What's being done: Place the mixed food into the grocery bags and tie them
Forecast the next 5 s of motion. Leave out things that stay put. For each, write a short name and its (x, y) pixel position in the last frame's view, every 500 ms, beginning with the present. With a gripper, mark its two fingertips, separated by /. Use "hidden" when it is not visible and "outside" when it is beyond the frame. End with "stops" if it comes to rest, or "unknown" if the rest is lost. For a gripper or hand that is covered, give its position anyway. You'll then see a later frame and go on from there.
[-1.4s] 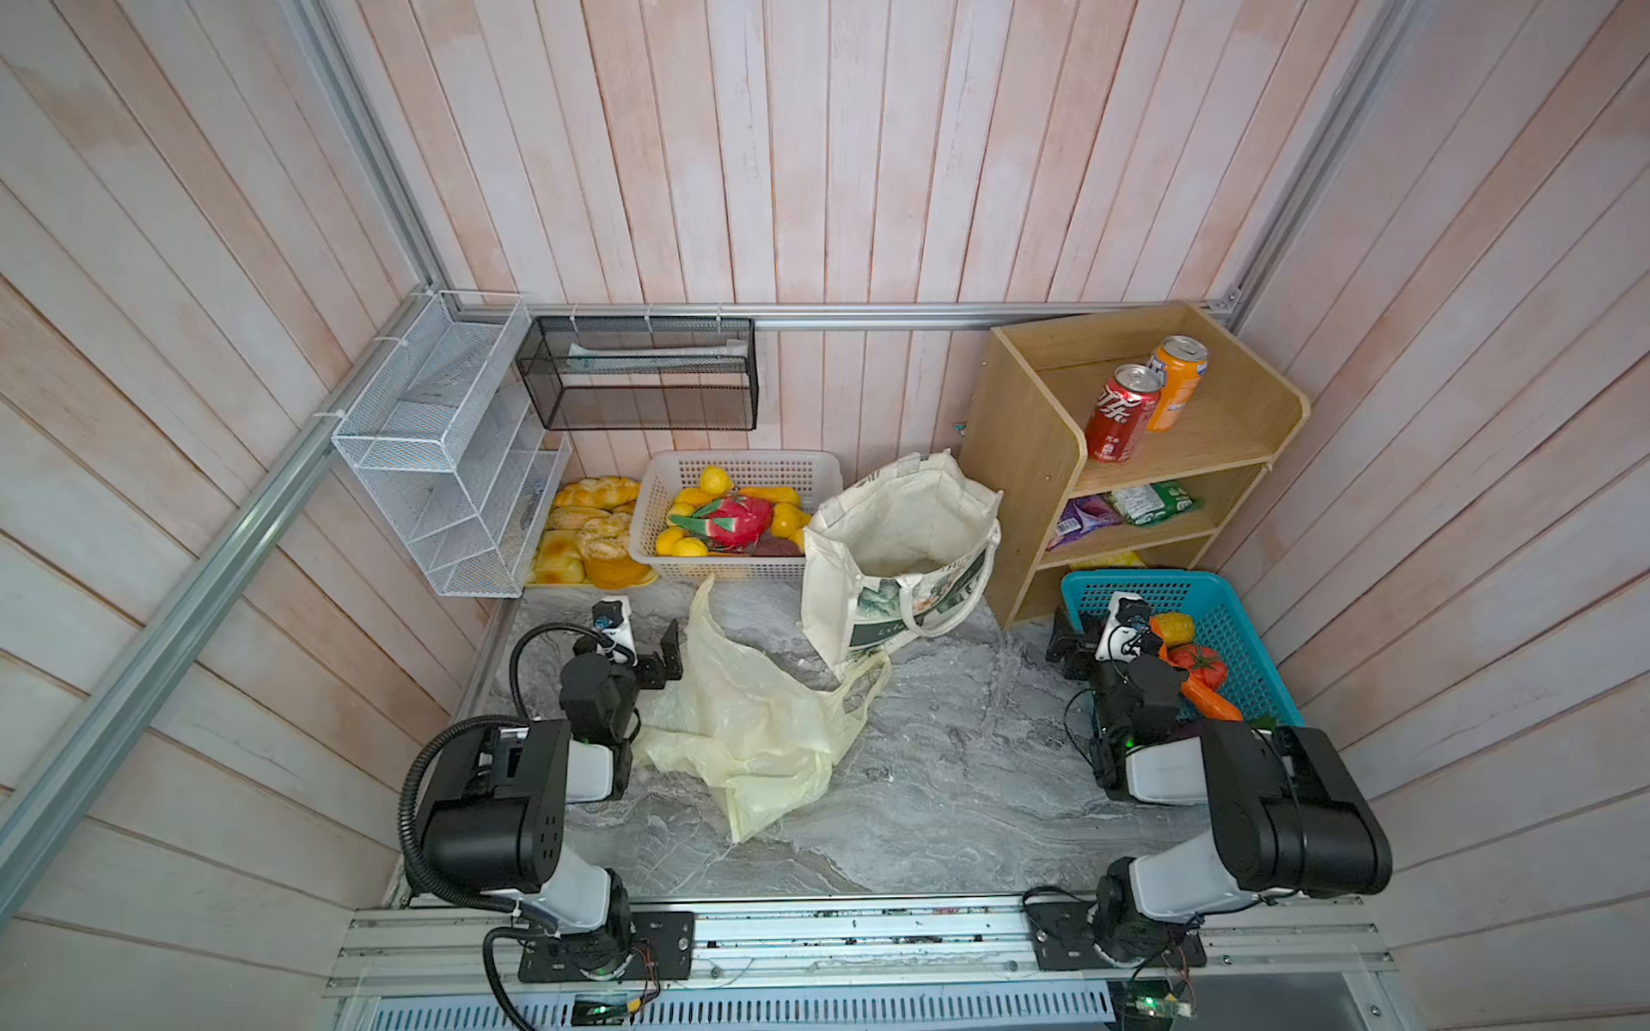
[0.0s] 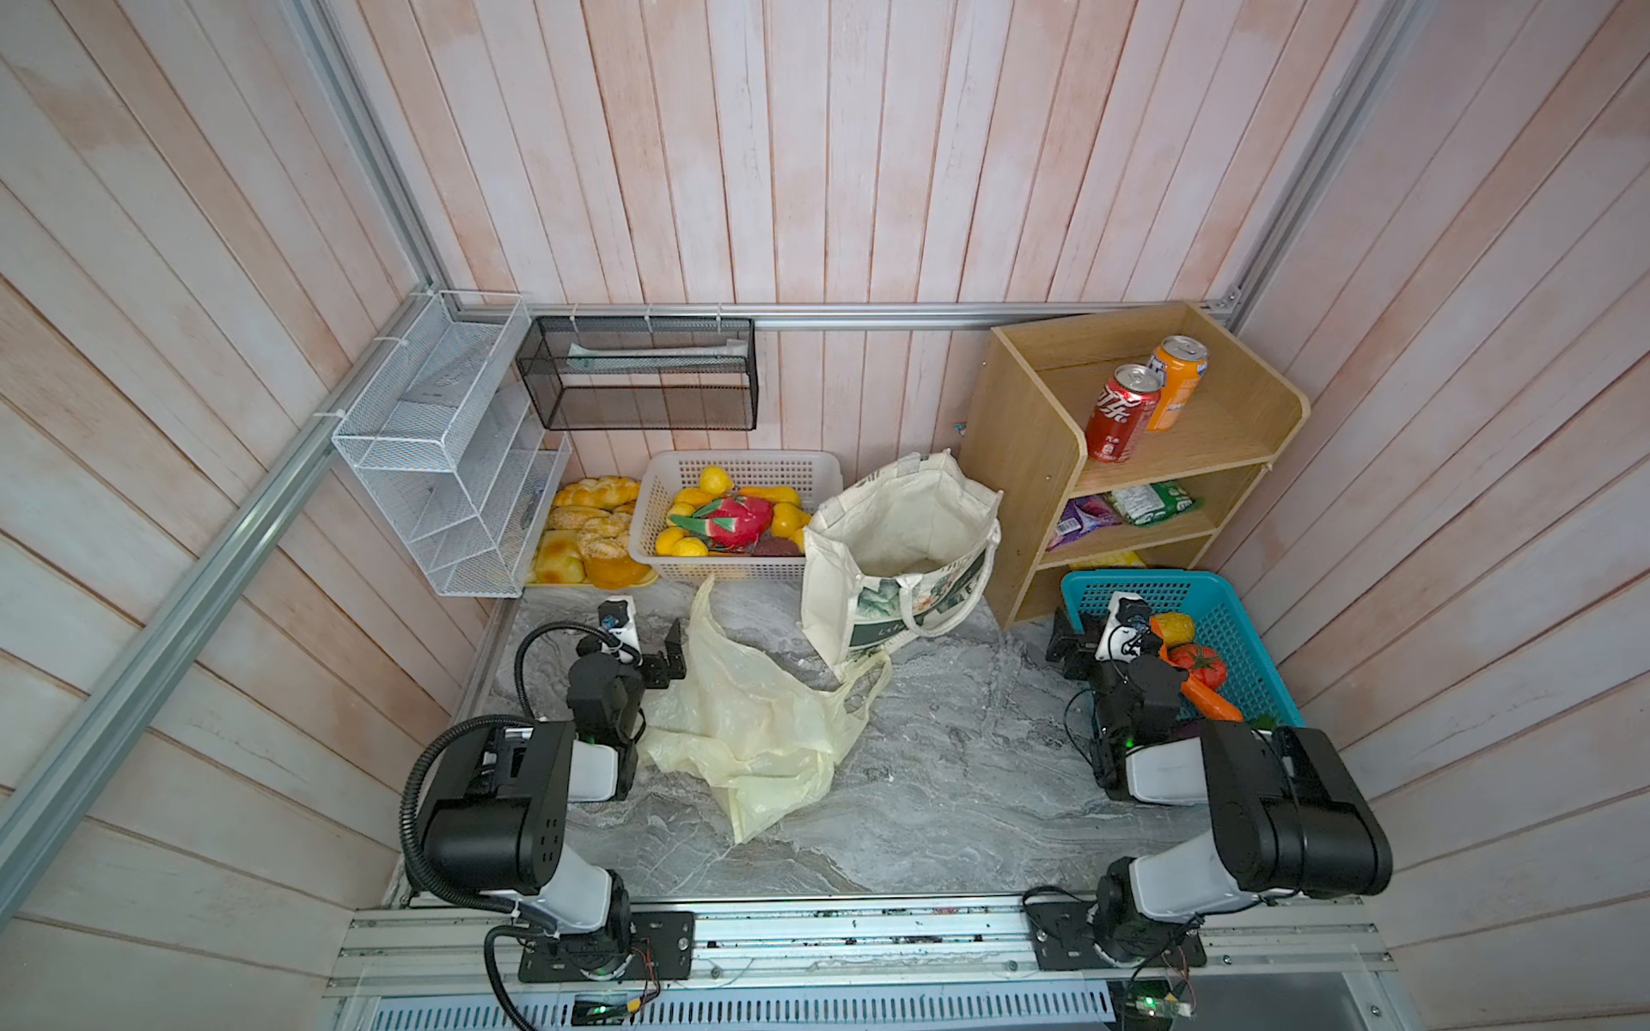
yellow plastic bag: (753, 724) (723, 726) (694, 728) (670, 729) (671, 730) (676, 732) (676, 735) (536, 719) (521, 729) stops
left gripper: (678, 621)/(683, 668) (693, 596)/(697, 643) (707, 571)/(711, 618) (720, 549)/(722, 595) (722, 542)/(725, 588) (726, 557)/(727, 603) (735, 572)/(730, 616) (737, 572)/(730, 616) (768, 523)/(766, 570) (802, 514)/(798, 549) (835, 504)/(830, 529)
right gripper: (1060, 611)/(1049, 655) (936, 642)/(931, 674) (813, 673)/(814, 693) (707, 700)/(712, 709) (698, 704)/(703, 712) (774, 709)/(779, 717) (763, 724)/(766, 732) (647, 709)/(652, 717) (758, 696)/(774, 727) (830, 639)/(842, 663) (902, 582)/(911, 600)

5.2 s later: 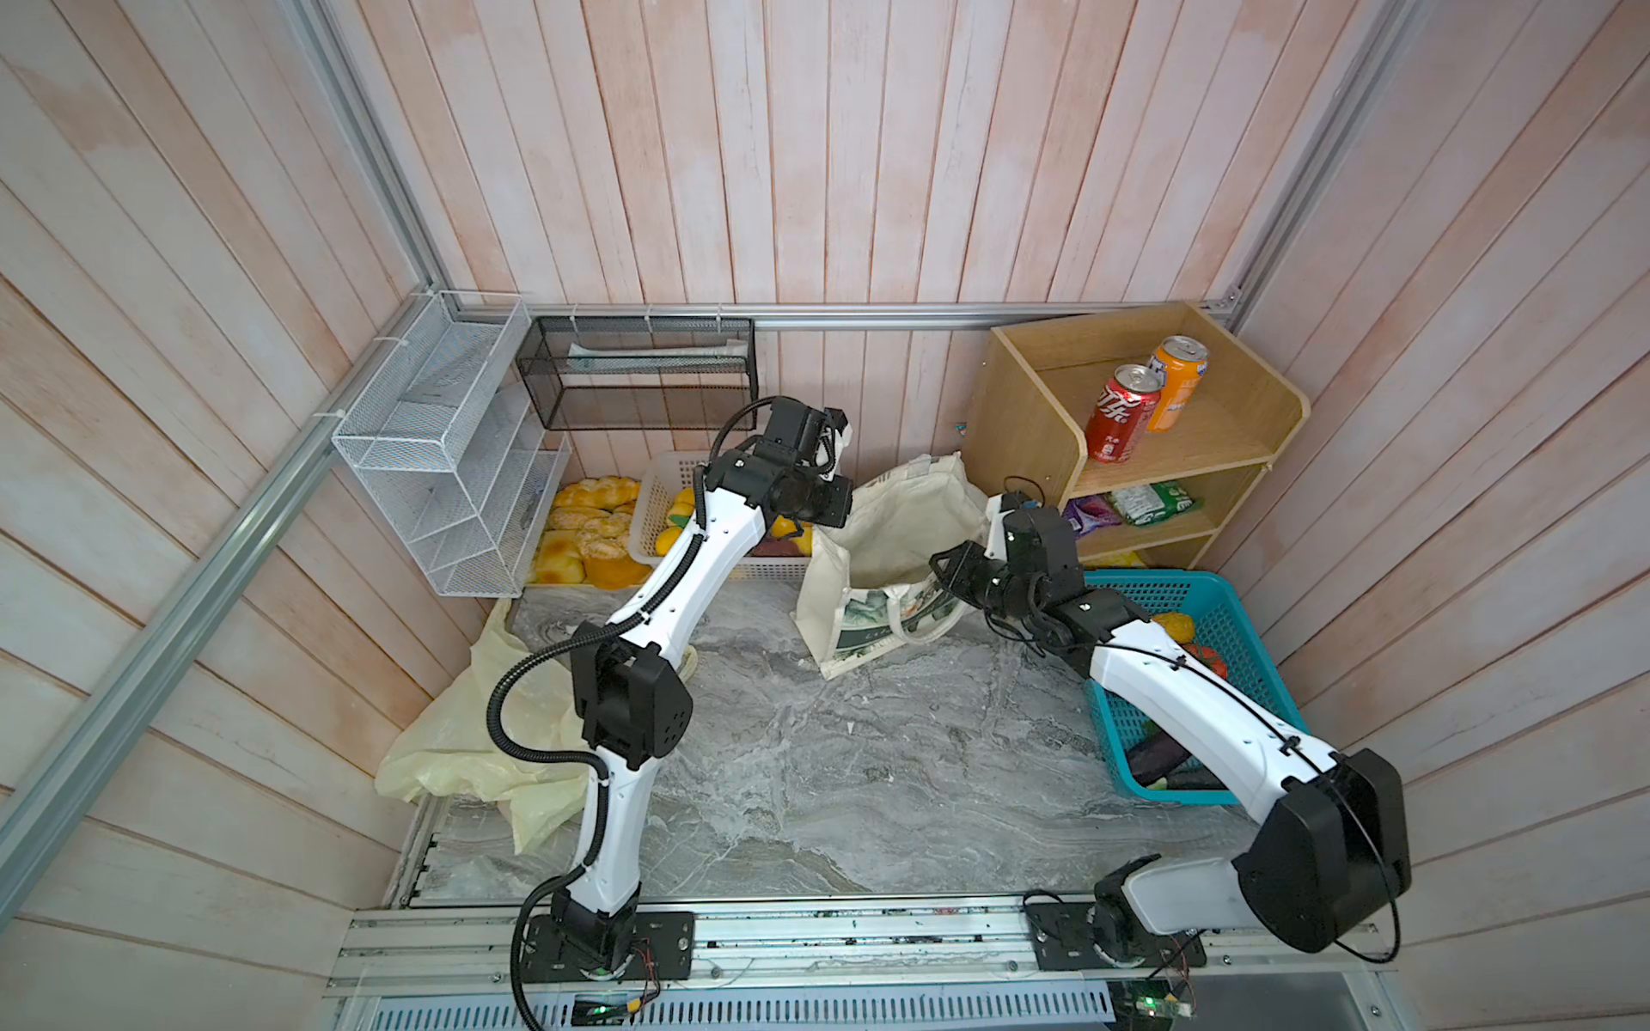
canvas tote bag: (890, 562) (901, 617) (908, 656) (912, 671) (898, 663) (874, 660) (869, 666) (873, 671) (878, 676) (885, 679) (894, 685)
left gripper: (848, 500)/(843, 521) (839, 595)/(833, 614) (846, 635)/(841, 656) (871, 601)/(865, 625) (846, 607)/(840, 624) (827, 619)/(823, 633) (828, 627)/(825, 640) (833, 634)/(829, 645) (839, 640)/(834, 650) (852, 640)/(848, 650) (868, 636)/(866, 646)
right gripper: (931, 559)/(938, 575) (937, 587)/(943, 599) (947, 611)/(952, 621) (960, 628)/(965, 638) (960, 628)/(965, 639) (987, 594)/(1000, 624) (1007, 555)/(1021, 598) (1008, 527)/(1016, 568) (1010, 499)/(1012, 538) (1045, 440)/(1050, 484) (1104, 363)/(1106, 415)

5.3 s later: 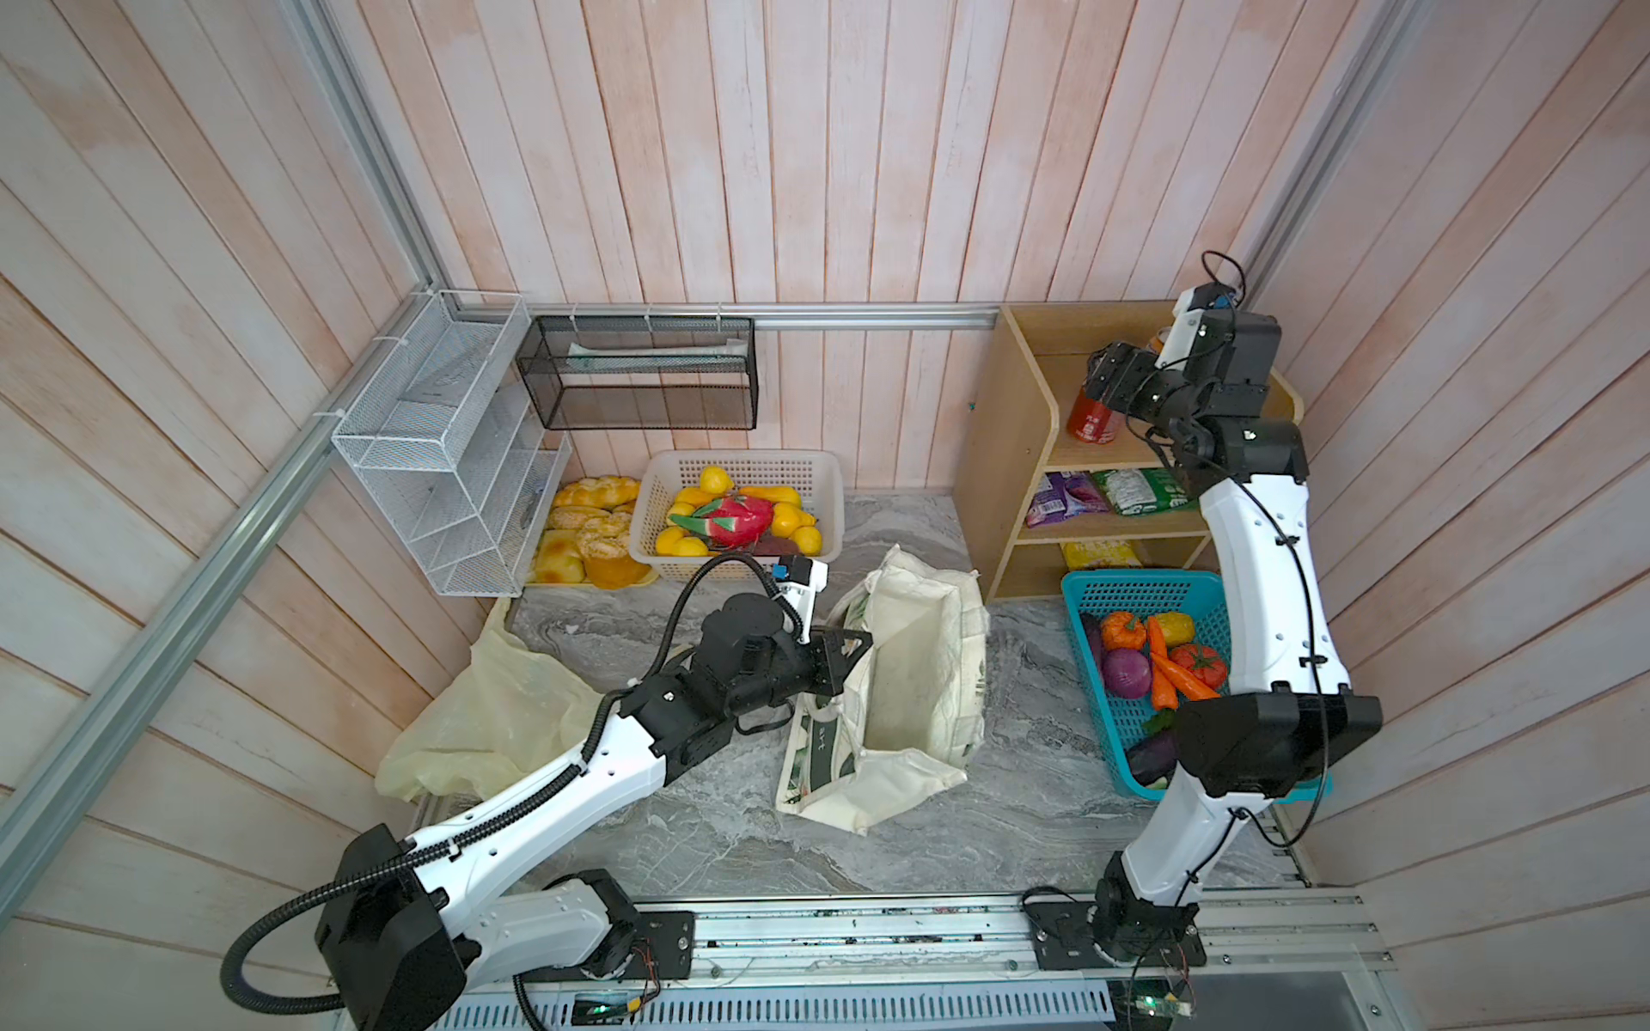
canvas tote bag: (892, 691) (891, 691) (890, 691) (887, 692) (882, 693) (876, 695) (858, 699) (866, 699) (858, 693) (866, 683) (874, 673)
red cola can: (1101, 397) (1098, 401) (1095, 405) (1093, 407) hidden hidden hidden hidden (866, 701) (861, 712) (856, 723)
left gripper: (871, 634)/(869, 644) (871, 635)/(869, 645) (871, 636)/(869, 646) (868, 636)/(866, 647) (861, 635)/(859, 646) (854, 634)/(851, 645) (838, 634)/(835, 644) (841, 637)/(838, 647) (828, 647)/(825, 657) stops
right gripper: (1093, 356)/(1090, 400) (1090, 361)/(1089, 403) (1087, 366)/(1087, 407) (1053, 407)/(1054, 447) (973, 501)/(974, 540) (893, 596)/(895, 633) (843, 637)/(848, 675) (853, 626)/(856, 673) (902, 634)/(925, 680) (919, 630)/(937, 666) (935, 625)/(948, 651)

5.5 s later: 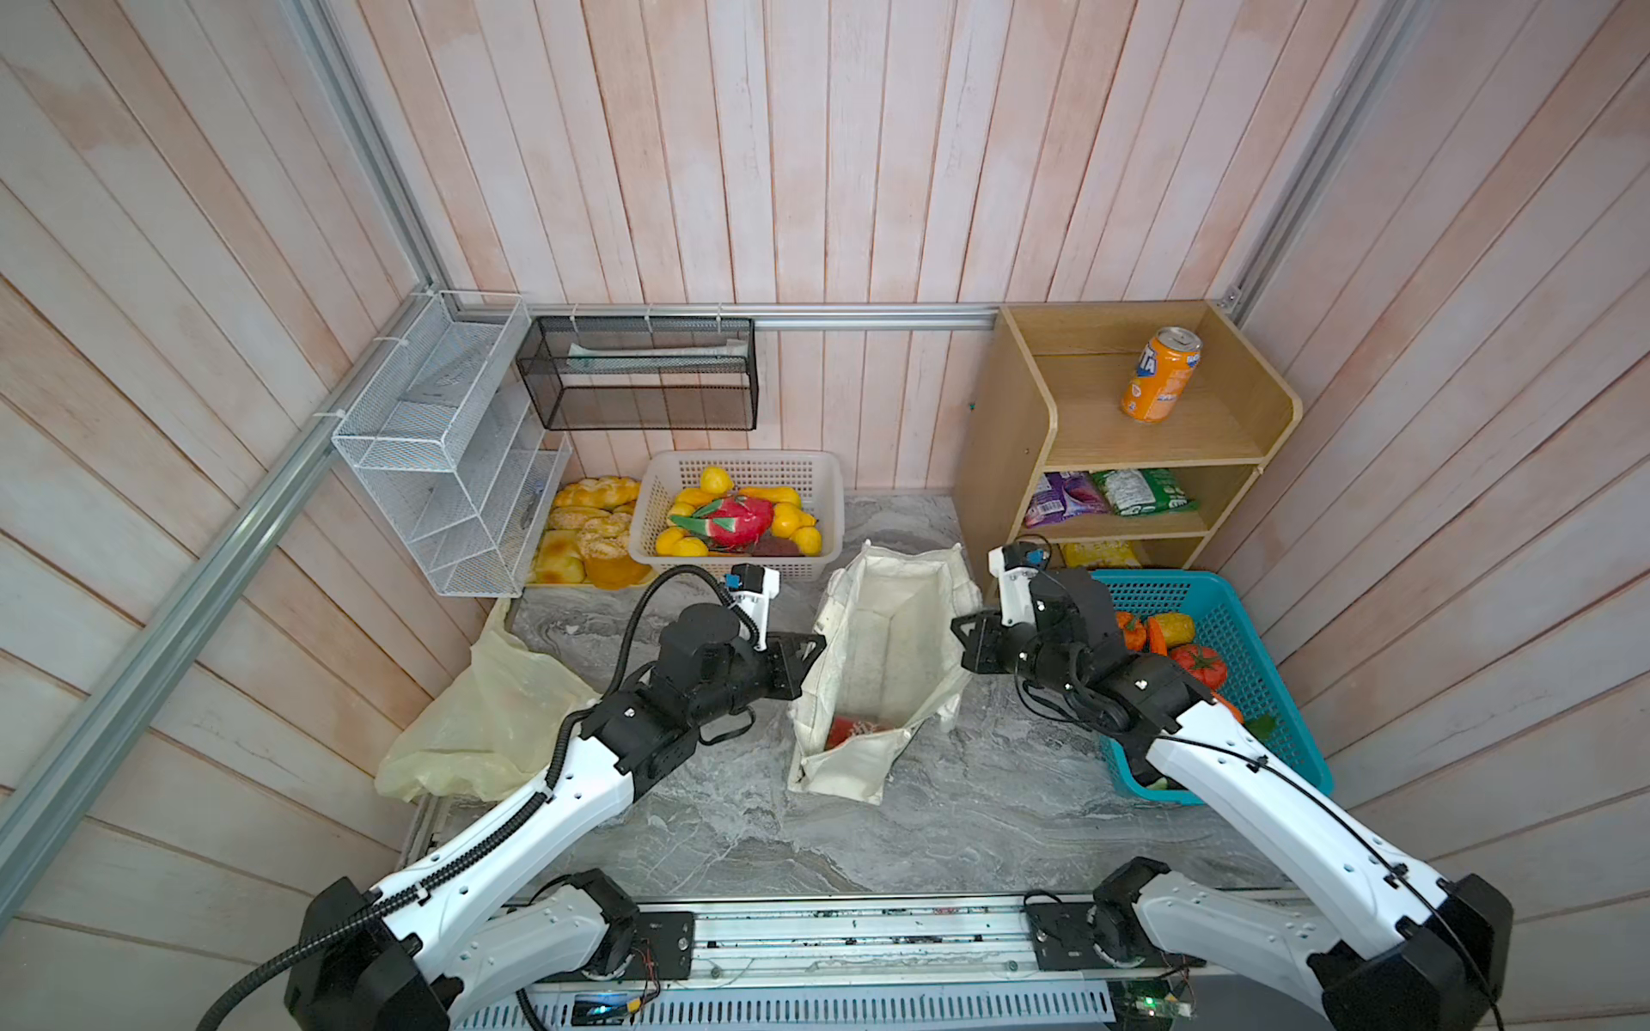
purple snack packet: (1062, 497) (1062, 497) (1062, 497) (1062, 497) (1062, 497) (1062, 497) (1062, 495) (1072, 527) (1064, 560) (959, 579) (905, 642)
right gripper: (951, 621)/(959, 637) (1012, 584)/(1025, 620) (1058, 556)/(1075, 600) (1062, 536)/(1081, 578) (1052, 518)/(1072, 559) (1049, 513)/(1067, 552) (1047, 508)/(1057, 523) (1061, 527)/(1070, 541) (1057, 546)/(1062, 559) (956, 570)/(961, 581) (884, 641)/(889, 651)

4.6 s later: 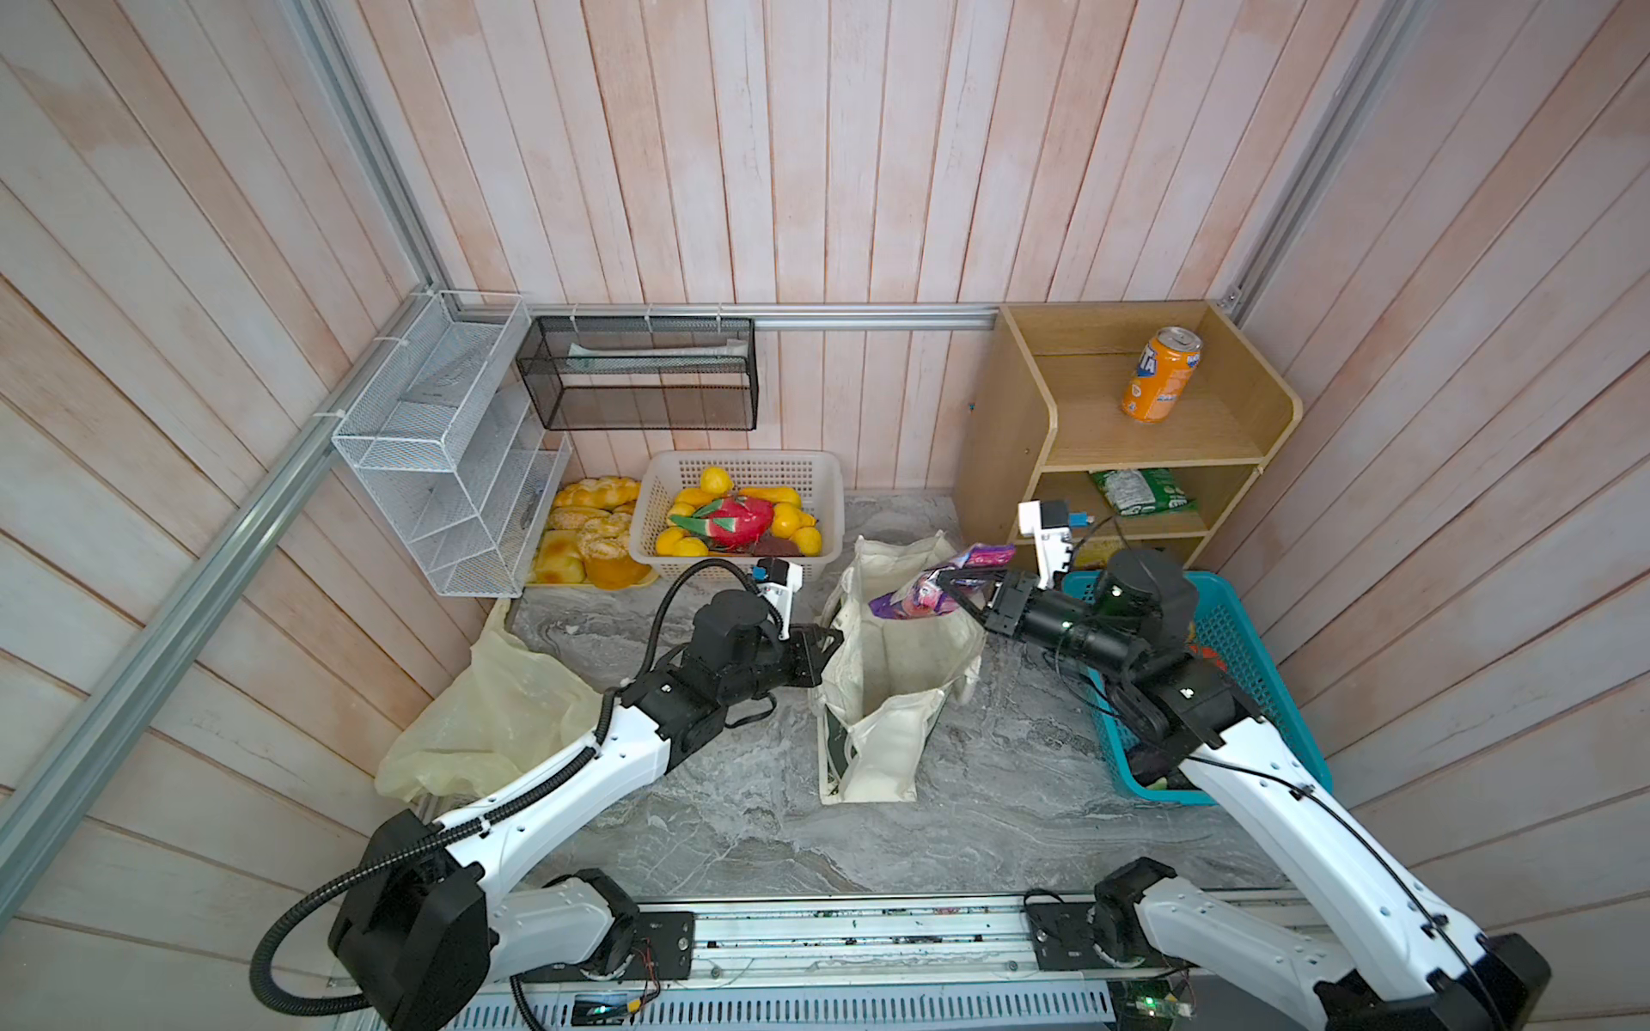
yellow plastic bag: (505, 727) (505, 727) (505, 727) (505, 727) (505, 727) (505, 727) (505, 727) (508, 727) (513, 727) (513, 727) (543, 722)
canvas tote bag: (892, 662) (884, 665) (884, 665) (888, 663) (903, 623) (915, 596) stops
purple snack packet: (938, 583) (897, 657) (887, 668) (889, 668) (908, 633) (912, 610) stops
left gripper: (843, 631)/(841, 642) (843, 626)/(841, 637) (846, 626)/(843, 637) (844, 621)/(841, 632) (857, 589)/(854, 600) (856, 553)/(851, 576) (778, 577)/(779, 619) (691, 623)/(708, 658) (681, 640)/(693, 666) (680, 653)/(689, 677) (690, 664)/(696, 676)
right gripper: (936, 575)/(941, 585) (871, 657)/(876, 668) (858, 637)/(890, 670) (925, 632)/(939, 652) (962, 589)/(968, 601) (970, 570)/(981, 591) (973, 574)/(1002, 621) (951, 618)/(993, 676) (915, 678)/(956, 732) stops

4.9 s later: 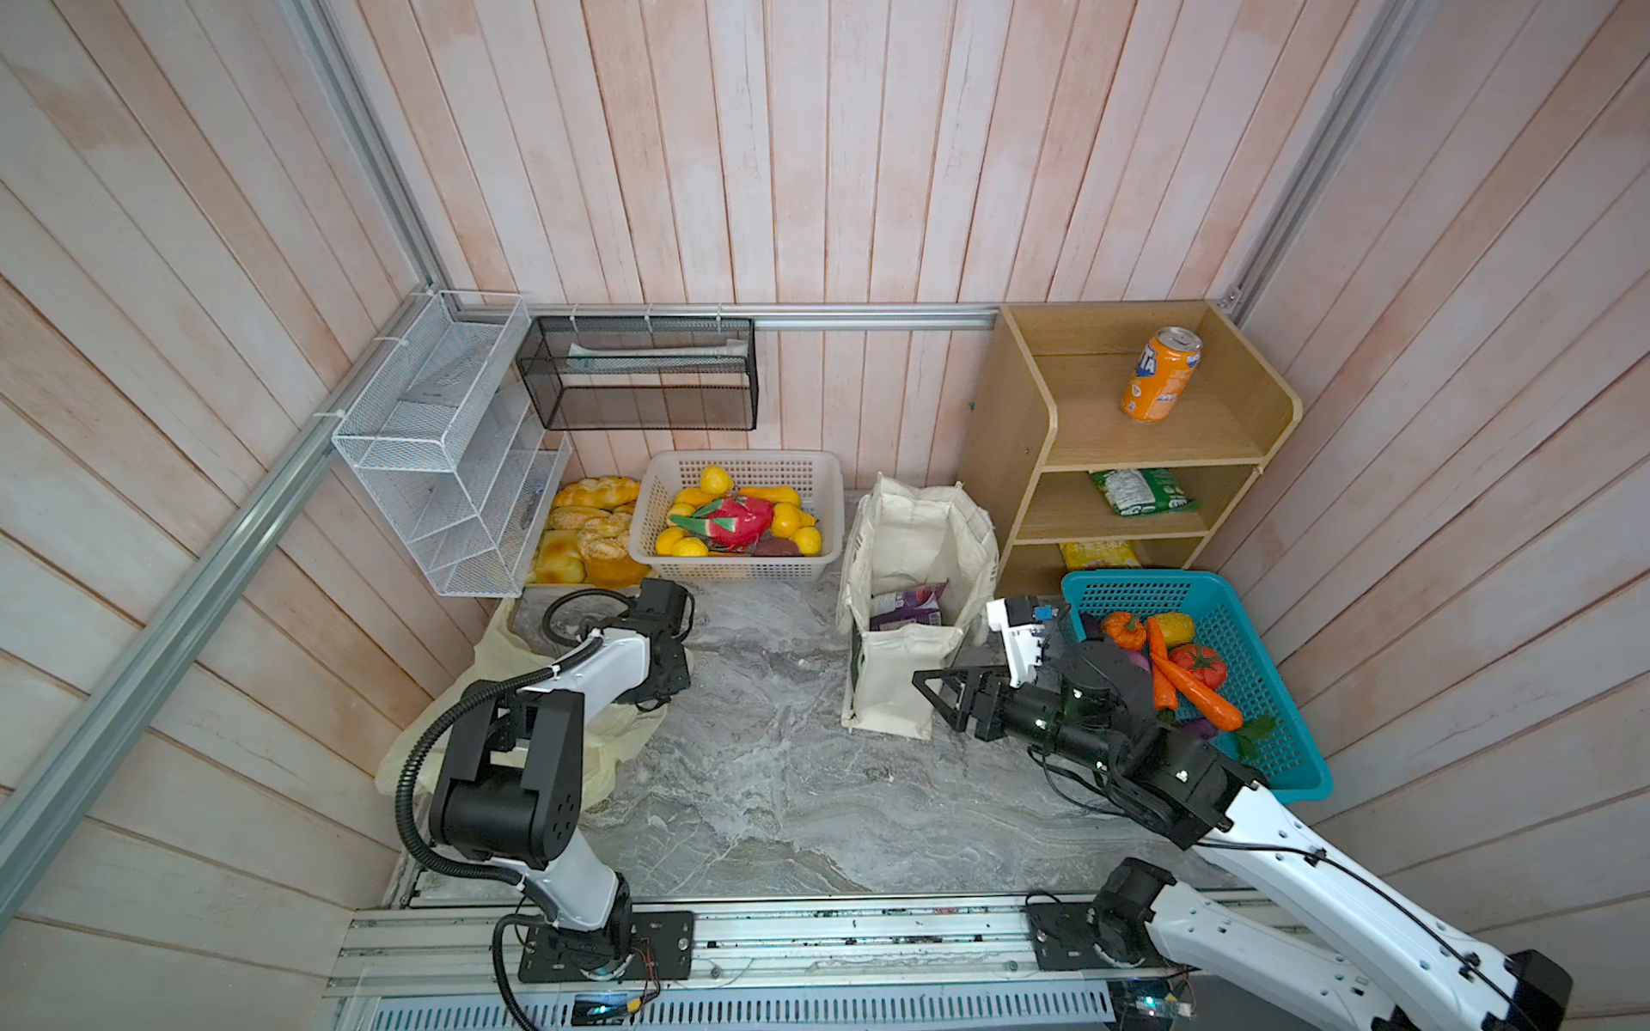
yellow plastic bag: (513, 727) (663, 704) (686, 717) (706, 722) (723, 732) (732, 750) (732, 753) (730, 755) (722, 758) (746, 682) (762, 642)
left gripper: (678, 675)/(683, 686) (740, 619)/(745, 639) (744, 612)/(743, 628) (755, 606)/(753, 619) (759, 609)/(746, 658) (724, 660)/(724, 695) (737, 673)/(737, 704) (742, 652)/(748, 683) (727, 680)/(732, 701) (742, 632)/(743, 650) (752, 601)/(752, 617)
right gripper: (913, 675)/(954, 727) (895, 673)/(936, 722) (830, 662)/(867, 702) (781, 639)/(812, 673) (792, 648)/(806, 668) (810, 686)/(818, 699) (812, 691)/(820, 701) (812, 696)/(820, 706) (804, 699)/(812, 709) (856, 711)/(881, 746) (887, 721)/(921, 768)

